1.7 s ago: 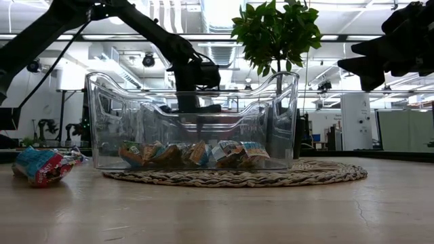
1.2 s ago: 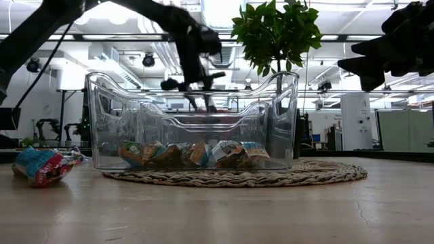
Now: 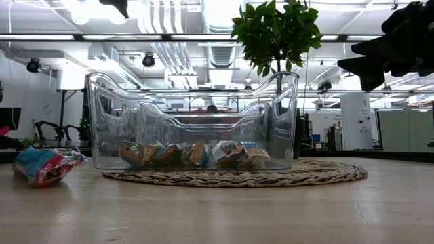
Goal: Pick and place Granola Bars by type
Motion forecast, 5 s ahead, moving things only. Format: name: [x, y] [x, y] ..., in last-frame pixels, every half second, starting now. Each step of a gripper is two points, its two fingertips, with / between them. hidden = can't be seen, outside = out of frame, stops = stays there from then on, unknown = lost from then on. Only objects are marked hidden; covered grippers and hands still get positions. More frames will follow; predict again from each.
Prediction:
blue and red granola bar: [42, 166] [42, 166] [42, 166] [42, 166] [42, 166] [42, 166] [42, 166] [26, 167] [8, 164] [13, 101] hidden
robot's left gripper: [129, 19]/[129, 12] [81, 48]/[69, 42] [66, 48]/[44, 37] outside [16, 98]/outside [36, 136]/outside [46, 152]/outside [27, 166]/outside outside outside outside

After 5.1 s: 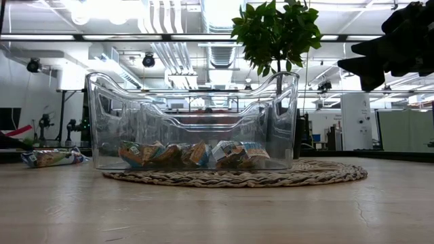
blue and red granola bar: hidden hidden [207, 49] [213, 89] [211, 118] [201, 133] hidden hidden hidden hidden hidden
robot's left gripper: outside outside [195, 35]/[195, 35] [216, 86]/[216, 86] [215, 121]/[215, 121] [201, 136]/[201, 136] [200, 136]/[200, 136] [204, 130]/[213, 126] [217, 85]/[225, 79] [197, 46]/[204, 40] [172, 8]/outside

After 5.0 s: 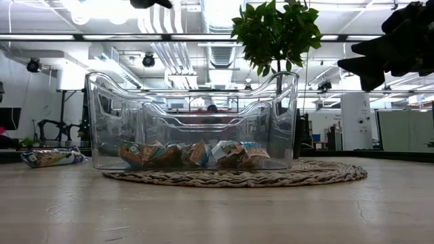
robot's left gripper: [172, 8]/outside [128, 3]/outside outside outside outside outside outside outside outside outside outside

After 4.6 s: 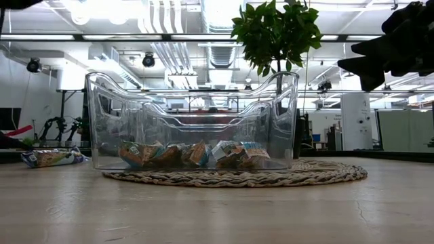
blue and red granola bar: hidden hidden [154, 55] [166, 67] [185, 86] [205, 106] [210, 124] [209, 134] hidden hidden hidden
robot's left gripper: outside outside [130, 48]/[130, 48] [170, 82]/[170, 82] [196, 97]/[197, 96] [209, 113]/[209, 113] [216, 126]/[216, 126] [215, 140]/[216, 139] [215, 149]/[216, 148] [213, 148]/[220, 145] [210, 140]/[220, 137]

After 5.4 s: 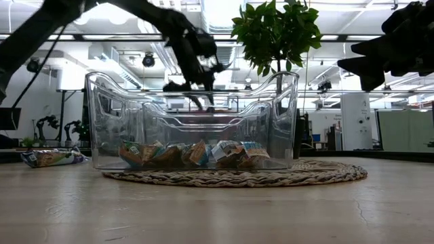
robot's left gripper: [202, 110]/[212, 106] [192, 67]/[200, 60] [154, 59]/[164, 51] [103, 43]/[104, 27] outside outside outside outside outside outside outside

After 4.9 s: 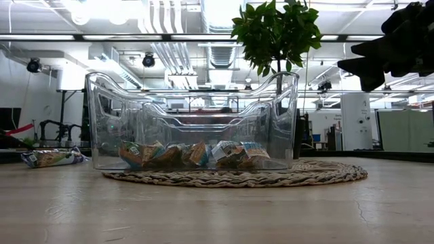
blue and red granola bar: hidden hidden [33, 65] [79, 59] [138, 52] [185, 52] [188, 80] [191, 107] [192, 122] [191, 130] [191, 136]
clear plastic bin: [193, 125] [193, 125] [193, 125] [202, 125] [213, 125] [222, 125] stops
robot's left gripper: outside outside outside [117, 100]/[117, 100] [131, 67]/[131, 67] [174, 57]/[174, 57] [192, 67]/[192, 67] [198, 102]/[198, 102] [193, 118]/[193, 118] [191, 129]/[191, 129] [189, 140]/[189, 140]

